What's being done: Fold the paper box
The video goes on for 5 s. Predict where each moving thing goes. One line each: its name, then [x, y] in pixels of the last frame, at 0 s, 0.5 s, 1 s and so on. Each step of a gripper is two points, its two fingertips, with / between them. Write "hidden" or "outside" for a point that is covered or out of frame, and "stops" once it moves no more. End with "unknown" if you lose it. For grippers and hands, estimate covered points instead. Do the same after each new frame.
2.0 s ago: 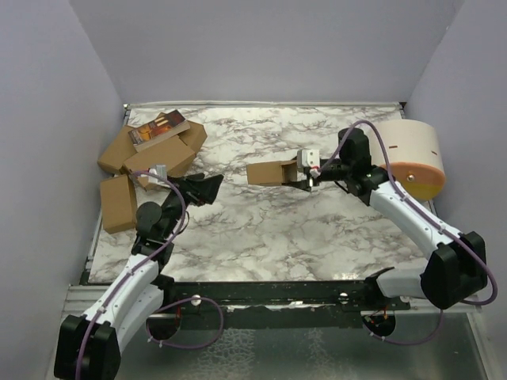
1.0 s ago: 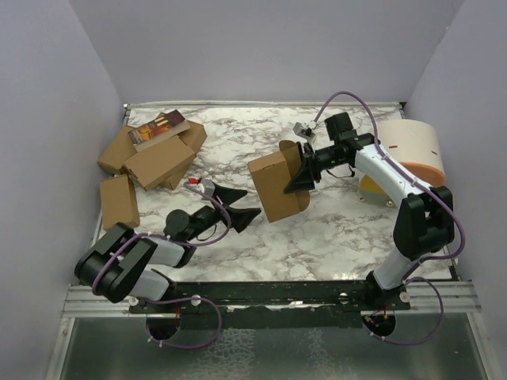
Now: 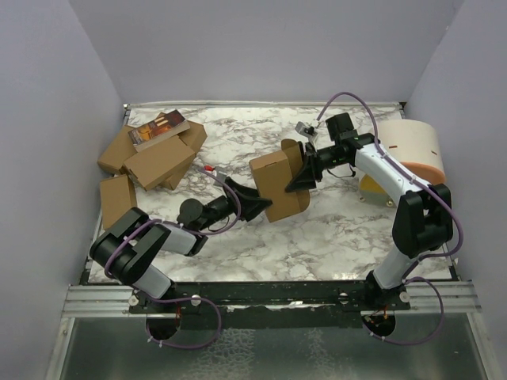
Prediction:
brown cardboard box with flap: [280, 182] [277, 182] [275, 181] [273, 181] [272, 180] [274, 180] [273, 179] [263, 164] [260, 159] stops
robot's left gripper: [267, 192]/[271, 199] [263, 193]/[267, 199] [260, 194]/[264, 199] [263, 192]/[266, 196] [264, 188]/[268, 191] [260, 189]/[263, 192] [263, 189]/[265, 192] [252, 176]/[253, 177] [243, 167]/[242, 165] [245, 169]/[243, 164] [245, 170]/[242, 164]
robot's right gripper: [285, 189]/[281, 182] [295, 185]/[291, 171] [306, 171]/[307, 170] [291, 182]/[291, 181] [286, 182]/[286, 181] [296, 173]/[297, 171] [281, 161]/[282, 159] [296, 156]/[299, 152] [302, 179]/[303, 150] [302, 199]/[294, 172] [290, 204]/[283, 189]

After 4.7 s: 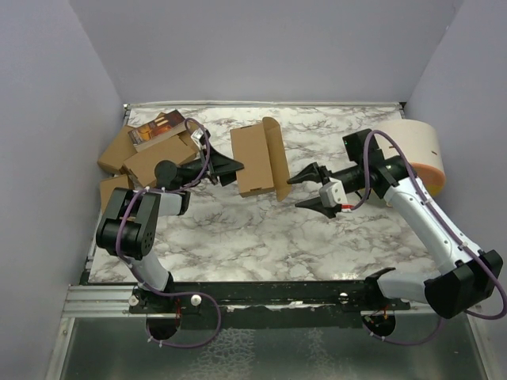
robot's right gripper: [296, 204]/[288, 182] [286, 202]/[281, 190] [283, 199]/[279, 189] [285, 196]/[281, 186] [282, 190]/[281, 188] [281, 190]/[281, 188] [281, 186]/[281, 184] [282, 184]/[282, 182] stops

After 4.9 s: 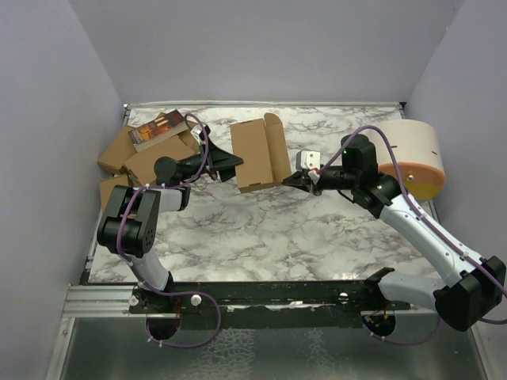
robot's left gripper: [246, 167]/[243, 160] [246, 166]/[243, 160] [245, 165]/[242, 159] [245, 163]/[242, 158] [244, 164]/[241, 158] [244, 164]/[241, 157] [244, 163]/[240, 156] [243, 162]/[240, 156] [241, 162]/[239, 156] [238, 160]/[235, 154] [236, 163]/[233, 156]
robot's right gripper: [284, 182]/[284, 180] [283, 182]/[283, 180] [281, 182]/[281, 180] [278, 182]/[278, 180] [278, 182]/[278, 180] [279, 181]/[279, 179] [278, 180]/[278, 178] [276, 179]/[276, 177] [273, 182]/[273, 180] stops

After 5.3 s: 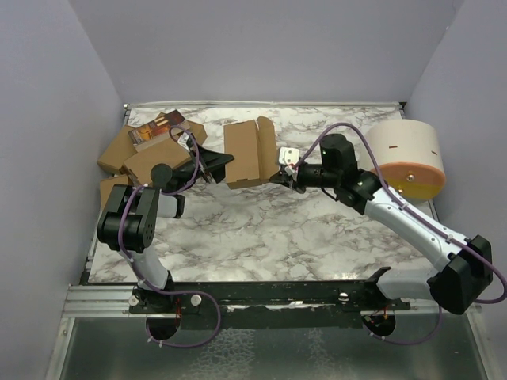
brown cardboard box with flap: [250, 153] [248, 152] [246, 150] [245, 153] [248, 156] [247, 163] [251, 182] [254, 199] [255, 204] stops
robot's left gripper: [235, 163]/[232, 156] [234, 162]/[232, 156] [233, 160]/[231, 155] [232, 161]/[233, 155] [232, 164]/[234, 161] [231, 166]/[235, 165] [235, 183]/[240, 188] [240, 197]/[244, 206] [241, 201]/[244, 210] stops
robot's right gripper: [270, 180]/[270, 178] [268, 180]/[269, 178] [266, 178]/[266, 176] [262, 181]/[262, 179] [265, 192]/[266, 188] [286, 181]/[287, 171] [294, 178]/[296, 166] [292, 191]/[294, 172] [302, 194]/[306, 177] [288, 191]/[295, 176] [289, 187]/[291, 183]

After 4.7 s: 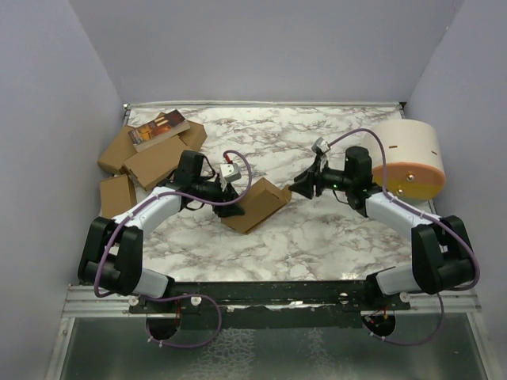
robot's right gripper: [289, 187]/[293, 180] [290, 187]/[291, 185] [288, 188]/[290, 185] [287, 192]/[289, 189] [288, 193]/[289, 192] [287, 194]/[288, 192] stops

